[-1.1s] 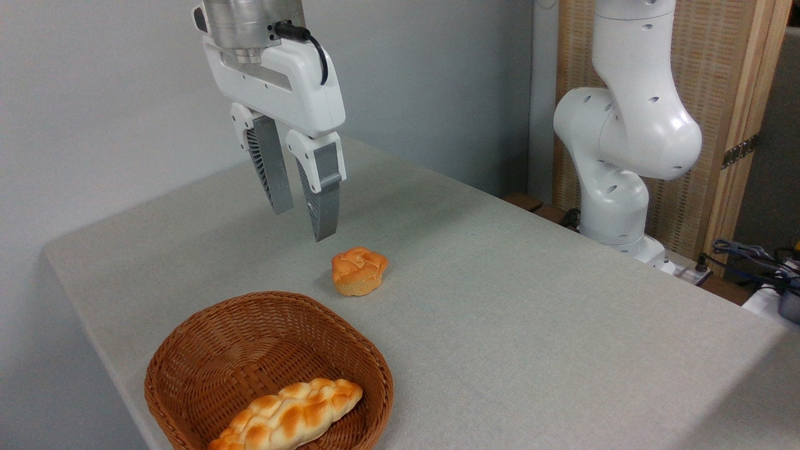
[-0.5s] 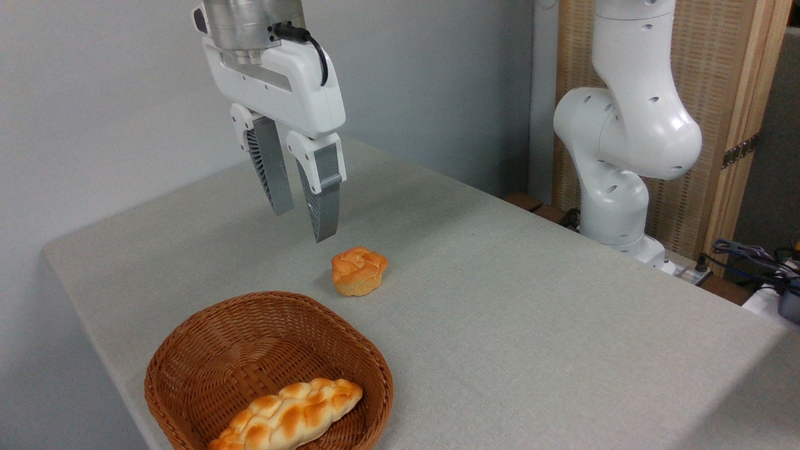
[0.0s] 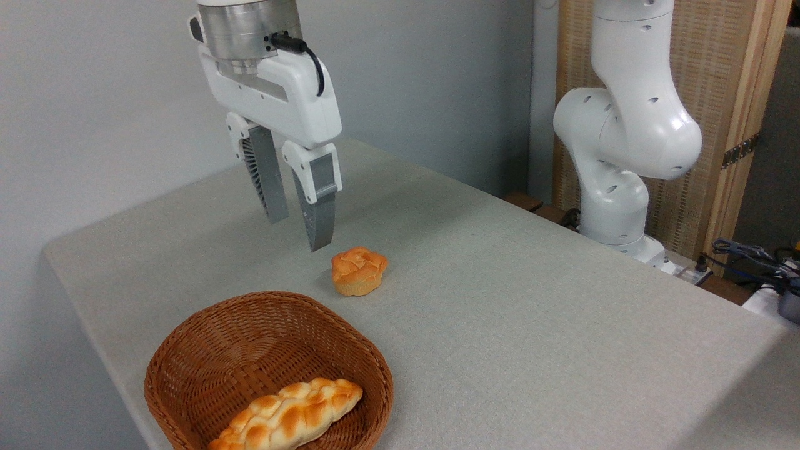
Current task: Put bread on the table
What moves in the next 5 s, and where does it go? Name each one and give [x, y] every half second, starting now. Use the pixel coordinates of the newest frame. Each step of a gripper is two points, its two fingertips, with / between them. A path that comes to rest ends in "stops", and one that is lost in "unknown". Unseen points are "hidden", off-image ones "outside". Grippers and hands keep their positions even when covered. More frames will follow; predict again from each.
long braided bread loaf: [288, 418] [288, 418] [286, 415] [278, 404] [274, 397] [278, 404] [273, 396] [277, 376] [350, 320] [422, 264] [434, 268]
robot gripper: [279, 220]/[320, 248] [281, 314]/[330, 345] [281, 390]/[335, 423] [275, 387]/[324, 426] [272, 388]/[313, 426] [279, 398]/[302, 416] [271, 385]/[291, 403] [273, 361]/[292, 378] [345, 307]/[364, 323] [418, 254]/[436, 267] [419, 254]/[443, 272]

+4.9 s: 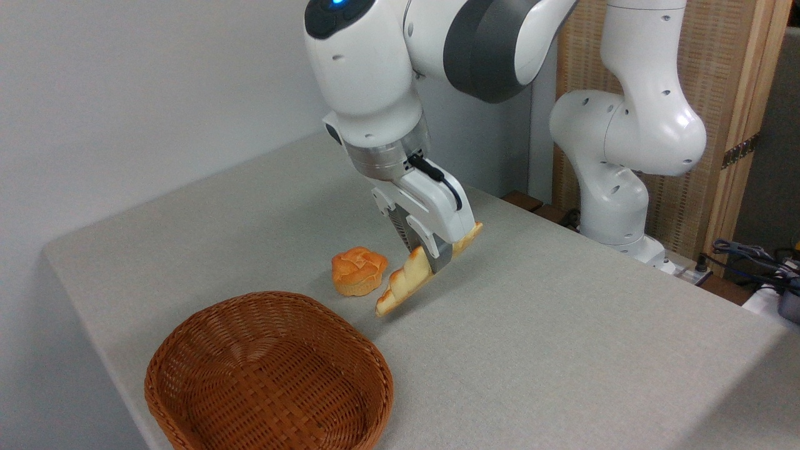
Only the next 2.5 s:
long braided bread loaf: [426, 267] [454, 272] [435, 276] stops
robot gripper: [421, 256]/[440, 270] [410, 246]/[451, 278] [384, 229]/[430, 264] [332, 195]/[380, 229] [313, 208]/[360, 239] [301, 215]/[349, 245]

